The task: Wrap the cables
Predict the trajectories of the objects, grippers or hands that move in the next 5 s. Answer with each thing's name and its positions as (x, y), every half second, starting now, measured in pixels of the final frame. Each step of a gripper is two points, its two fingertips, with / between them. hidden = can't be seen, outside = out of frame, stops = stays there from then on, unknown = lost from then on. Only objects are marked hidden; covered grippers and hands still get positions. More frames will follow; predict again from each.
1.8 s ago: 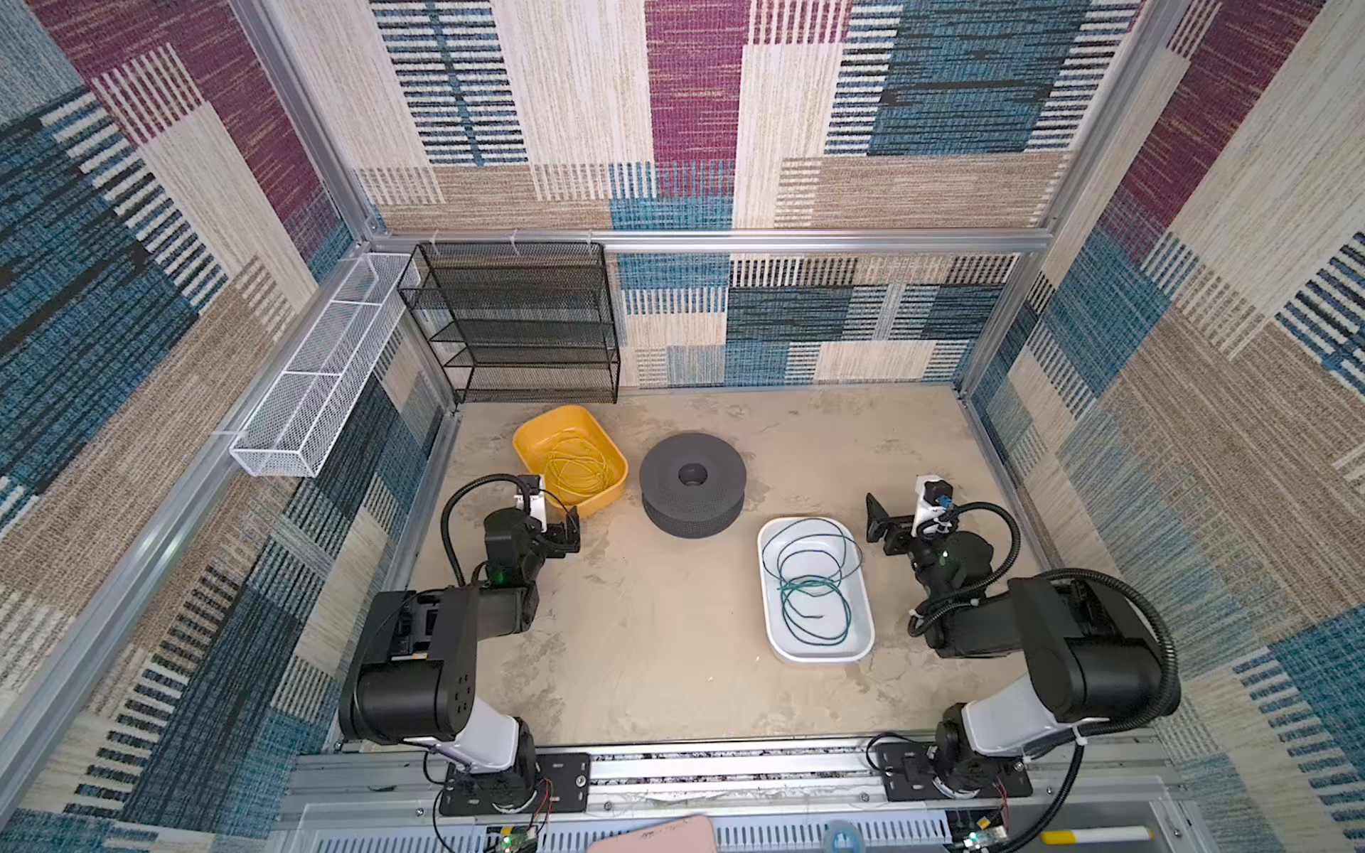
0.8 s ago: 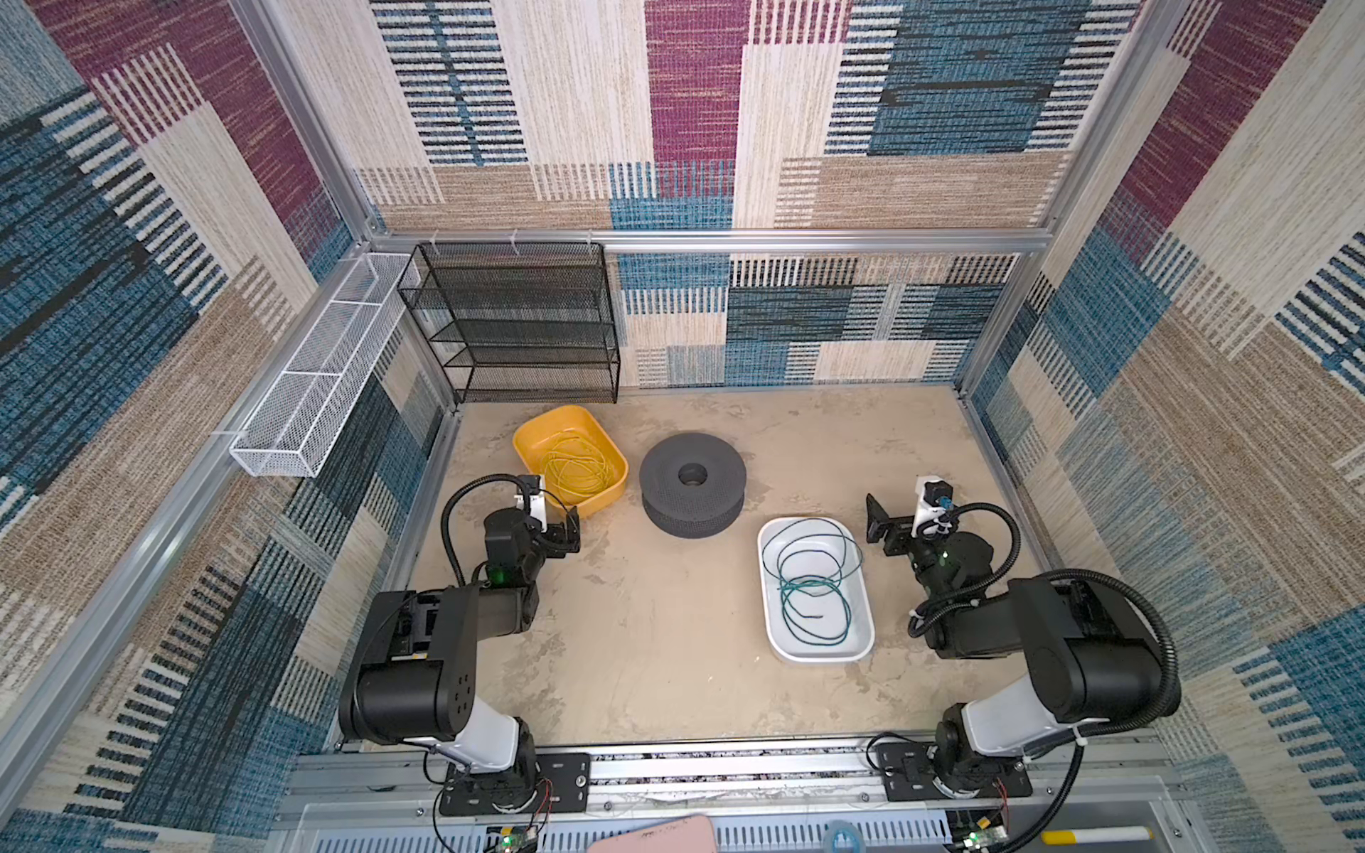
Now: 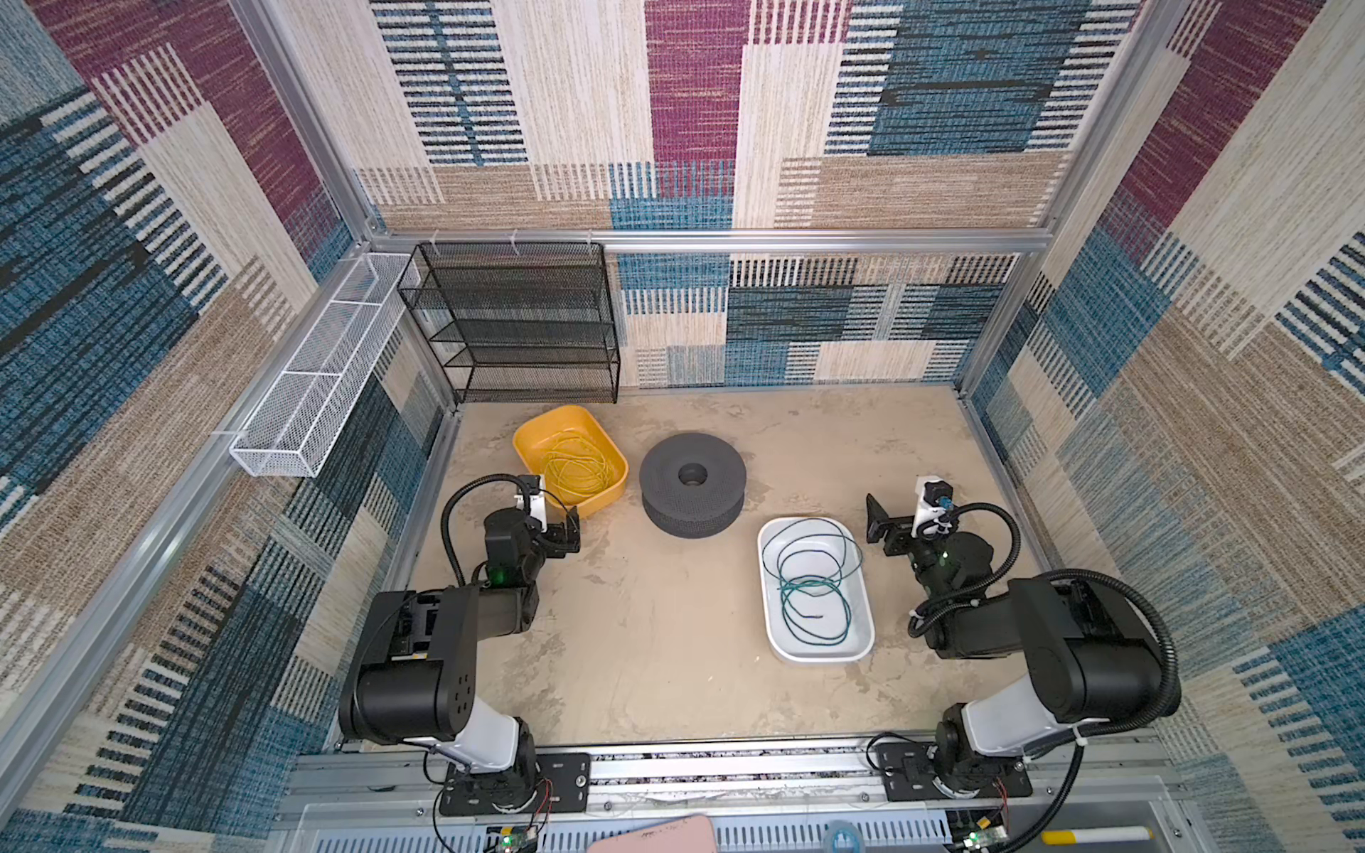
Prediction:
white plastic tub: (815, 589) (815, 589) (815, 589) (815, 589) (815, 589) (815, 589) (815, 588) (821, 570) (818, 525) (811, 481) (805, 437)
long green cable: (811, 563) (811, 563) (811, 563) (811, 563) (811, 563) (811, 563) (811, 562) (826, 544) (823, 504) (813, 466) (803, 427)
dark green coiled cable: (815, 610) (815, 610) (815, 610) (815, 610) (815, 610) (815, 610) (815, 609) (818, 591) (815, 546) (810, 502) (805, 458)
robot's left gripper: (523, 508)/(574, 511) (523, 508)/(574, 511) (523, 508)/(574, 510) (516, 504)/(568, 504) (471, 477)/(521, 449) (568, 522)/(587, 507) (618, 531)/(639, 521) stops
robot's right gripper: (870, 497)/(922, 492) (870, 497)/(922, 492) (870, 497)/(922, 492) (871, 487)/(924, 484) (866, 405)/(915, 418) (865, 543)/(883, 551) (851, 594)/(866, 602) (861, 593)/(865, 595) (856, 509)/(860, 510) (850, 431)/(853, 431) (843, 435)/(846, 435)

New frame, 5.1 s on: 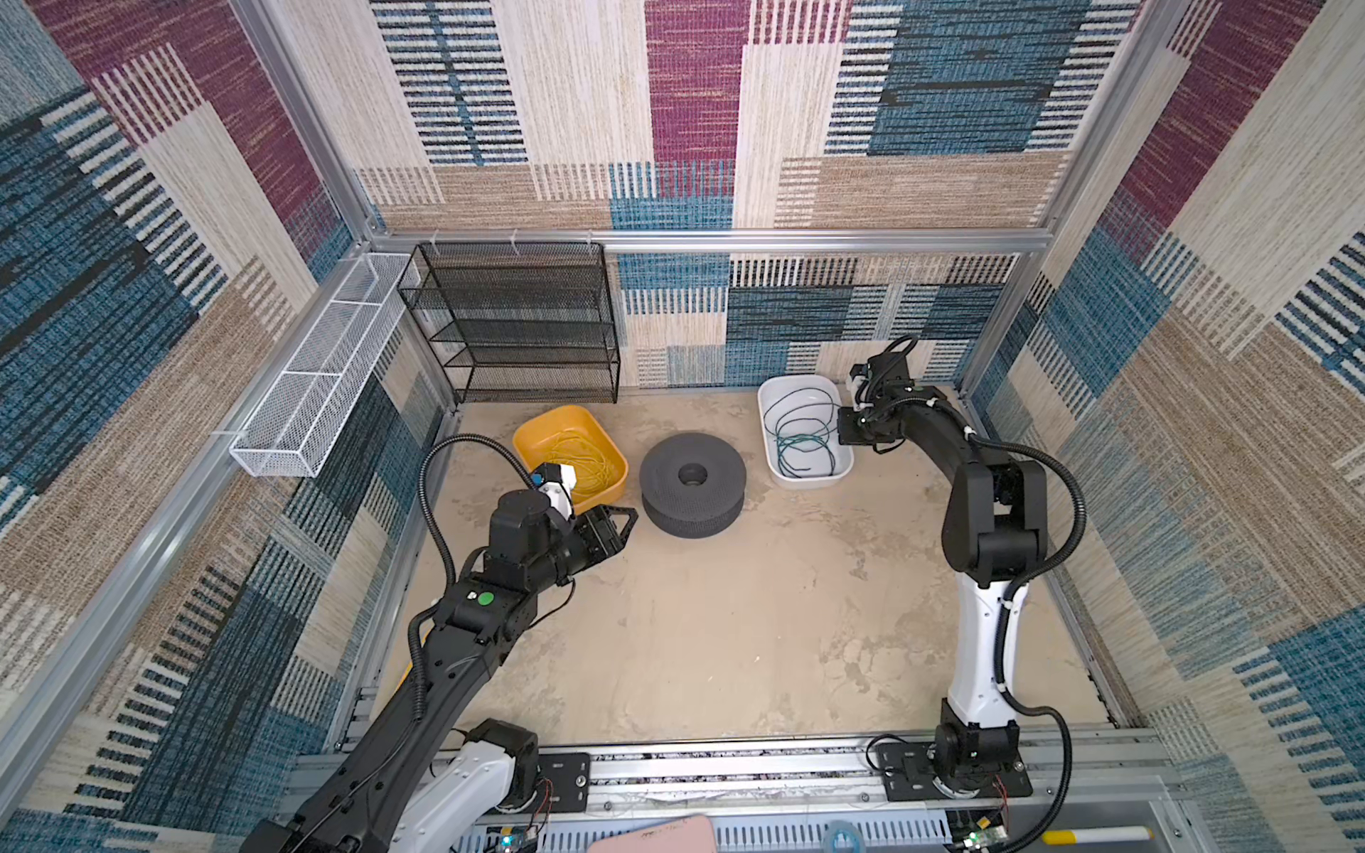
dark gray spool: (693, 484) (693, 484) (693, 484) (693, 484) (693, 484) (693, 484) (691, 482) (682, 476) (696, 506) (725, 569) (737, 593)
robot's left gripper: (615, 525)/(636, 514) (611, 523)/(633, 512) (614, 519)/(636, 506) (607, 520)/(630, 506) (607, 520)/(631, 506) (608, 527)/(632, 513) (607, 530)/(631, 516) (601, 532)/(626, 519) (599, 524)/(623, 511) (611, 539)/(635, 526) (636, 553)/(658, 542)
robot's right gripper: (842, 434)/(845, 434) (839, 420)/(854, 421) (846, 422)/(865, 428) (764, 494)/(779, 501) (746, 495)/(755, 506) (735, 495)/(741, 505) (726, 487)/(729, 493) (721, 483)/(721, 484) (734, 504)/(734, 506) (770, 574)/(770, 575) (787, 603)/(787, 604)

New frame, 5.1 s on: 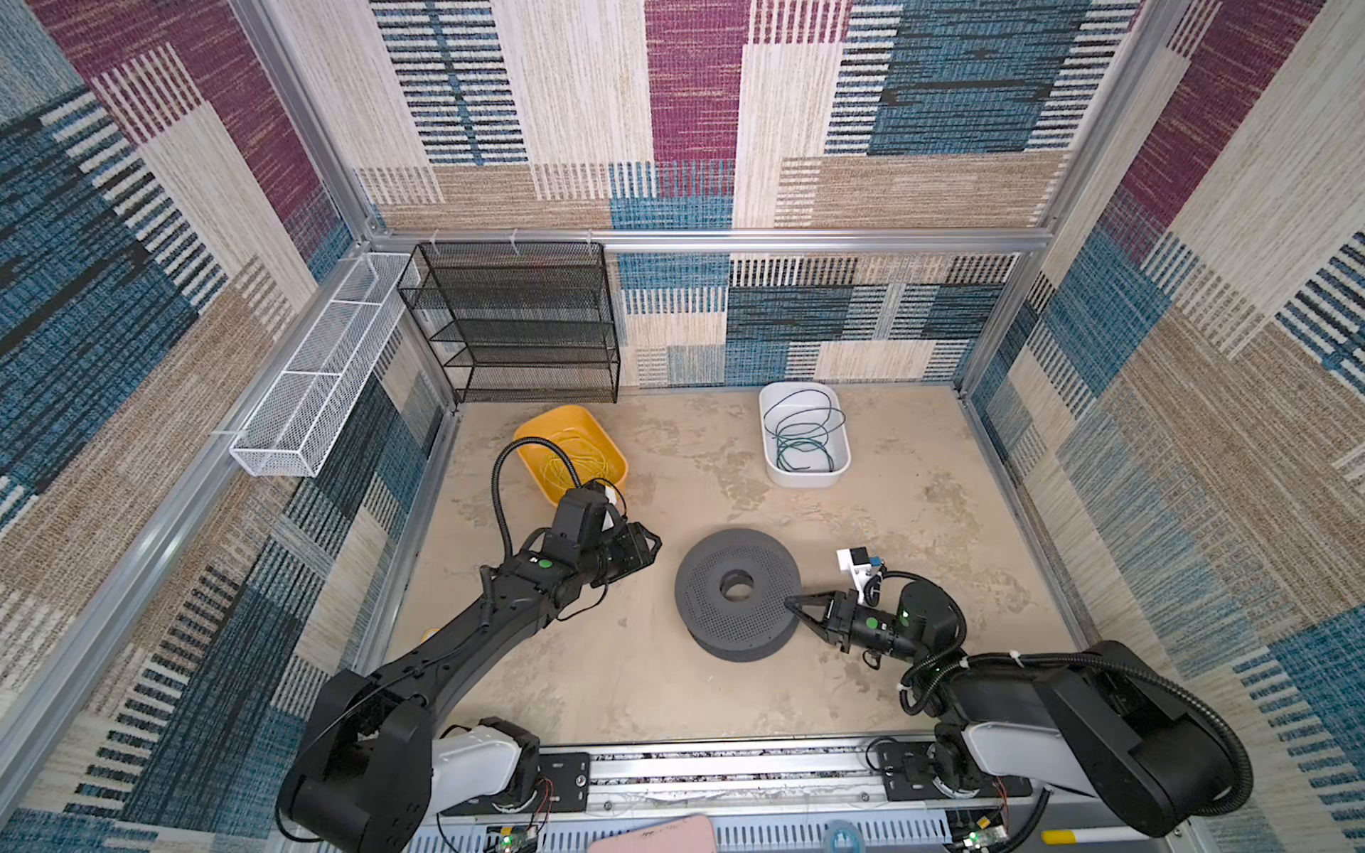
robot's left gripper: (637, 553)/(660, 543) (644, 544)/(667, 533) (636, 517)/(662, 505) (624, 496)/(652, 485) (650, 524)/(674, 516) (659, 566)/(682, 560) (644, 556)/(669, 551) (625, 571)/(652, 567) (626, 572)/(652, 567) (629, 556)/(656, 550) (636, 515)/(663, 510)
robot's right gripper: (786, 604)/(786, 605) (779, 602)/(779, 604) (781, 600)/(787, 607) (787, 577)/(800, 583) (781, 539)/(800, 541) (796, 547)/(818, 550) (834, 442)/(858, 453) (826, 398)/(842, 405) (822, 400)/(829, 403) (827, 370)/(828, 370) (824, 342)/(825, 343)

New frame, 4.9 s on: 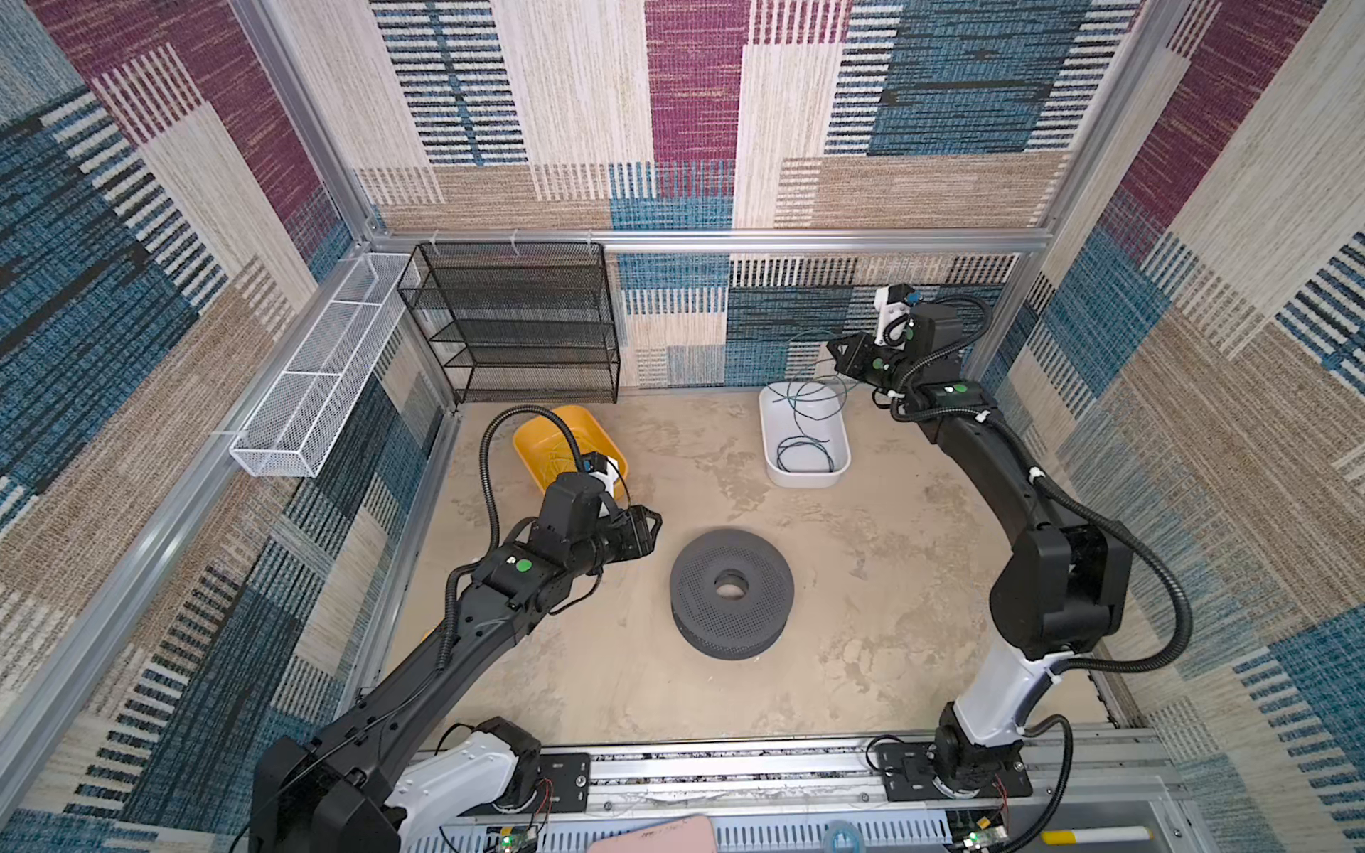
long green cable: (811, 397) (787, 442) (774, 465) (770, 467) (768, 467) (757, 458) (742, 439) (736, 442) (736, 450) (734, 454) (733, 491)
robot's left gripper: (633, 525)/(660, 520) (636, 484)/(665, 478) (687, 506)/(704, 499) (729, 498)/(740, 494) (739, 488)/(741, 487) (705, 474)/(706, 474) (604, 487)/(605, 486) (525, 499)/(526, 498) (498, 511)/(499, 510) (489, 516)/(490, 515) (499, 518)/(510, 502)
robot's right gripper: (828, 343)/(829, 344) (800, 384)/(801, 384) (806, 419)/(807, 419) (803, 423)/(804, 423) (801, 426)/(801, 426) (811, 424)/(811, 424) (900, 392)/(901, 392) (972, 408)/(973, 409) (1001, 425)/(1002, 426) (998, 429)/(999, 430) (906, 406)/(907, 406)

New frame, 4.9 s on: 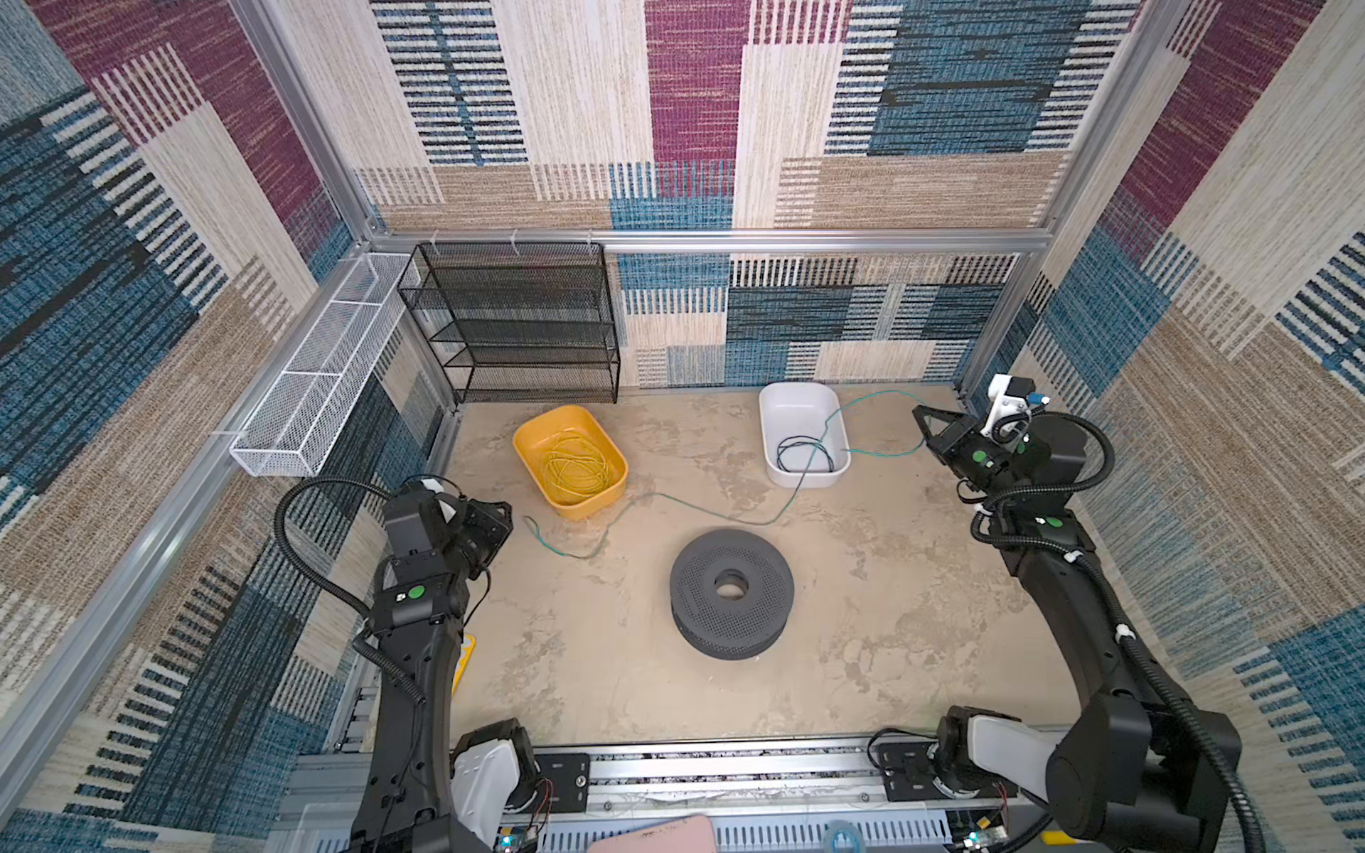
long green cable: (738, 488) (698, 511) (675, 530) (672, 527) (670, 527) (664, 527) (656, 525) (645, 514) (642, 505) stops
robot's left gripper: (500, 516)/(507, 505) (506, 484)/(523, 464) (720, 448)/(746, 450) (749, 449)/(775, 455) (739, 436)/(764, 440) (757, 444)/(765, 445) (760, 442)/(761, 443) (725, 423)/(726, 423) (721, 408)/(722, 408) (718, 412)/(719, 412) (690, 419)/(691, 419)
robot's right gripper: (916, 409)/(917, 410) (849, 398)/(850, 399) (834, 400)/(835, 400) (833, 409)/(834, 409) (833, 410)/(834, 411) (832, 412)/(833, 412) (825, 410)/(834, 417) (832, 417)/(844, 425) (746, 440)/(754, 448) (744, 424)/(745, 424) (796, 432)/(798, 432)

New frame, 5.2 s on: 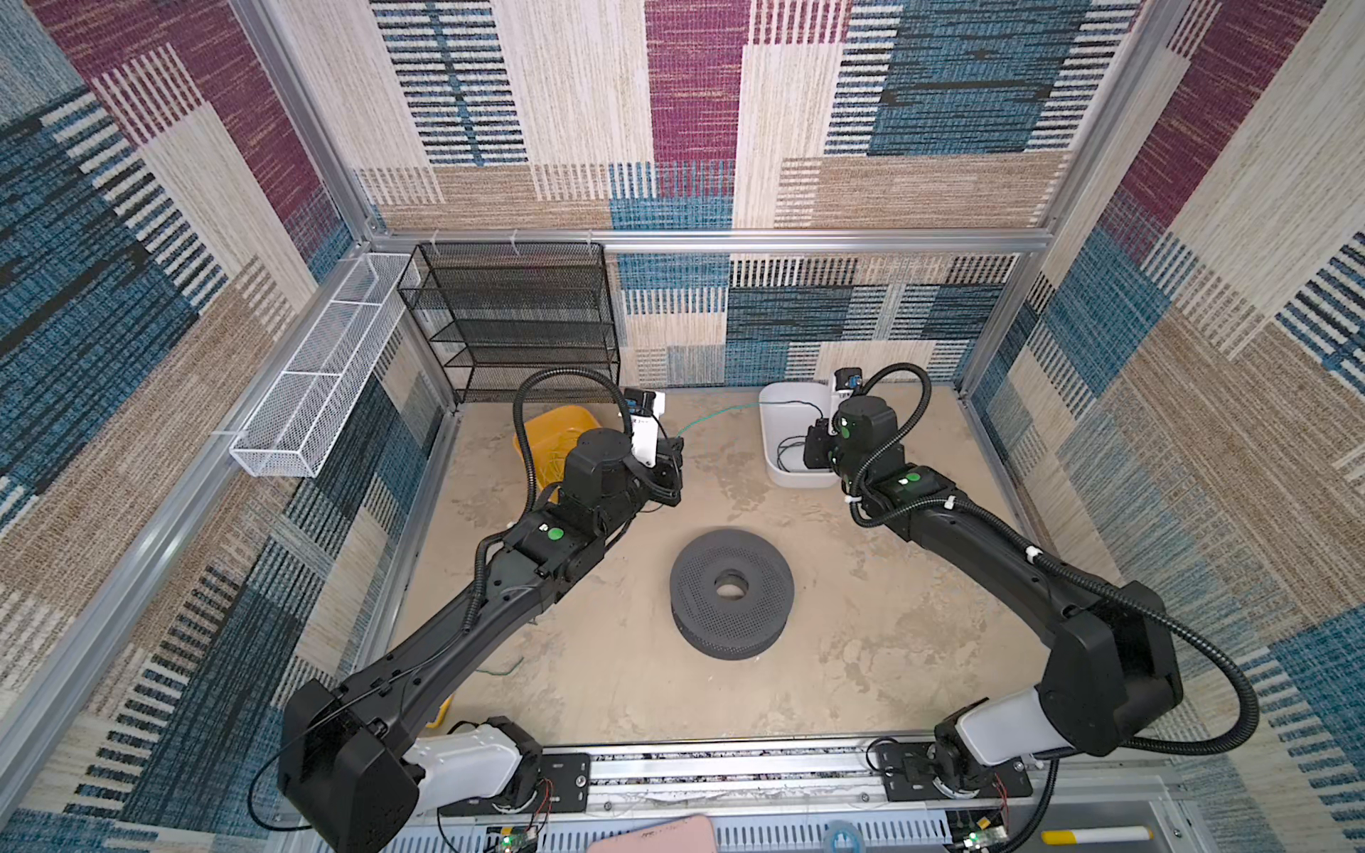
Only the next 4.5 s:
long green cable: (629, 508) (634, 492) (639, 477) (643, 473) (652, 468) (651, 471) (651, 481) (651, 495) (651, 484) (651, 482)
robot's left gripper: (679, 441)/(680, 441) (664, 451)/(665, 452) (685, 405)/(686, 405) (701, 413)/(702, 413) (708, 414)/(709, 414) (722, 411)/(722, 412) (739, 435)/(740, 436) (683, 443)/(728, 467) (569, 490)/(614, 482) (596, 492)/(624, 488)
robot's right gripper: (820, 423)/(822, 423) (823, 418)/(849, 411) (835, 410)/(885, 407) (839, 404)/(839, 432) (842, 394)/(817, 431) (765, 376)/(765, 403) (727, 406)/(732, 412) (749, 397)/(750, 398) stops

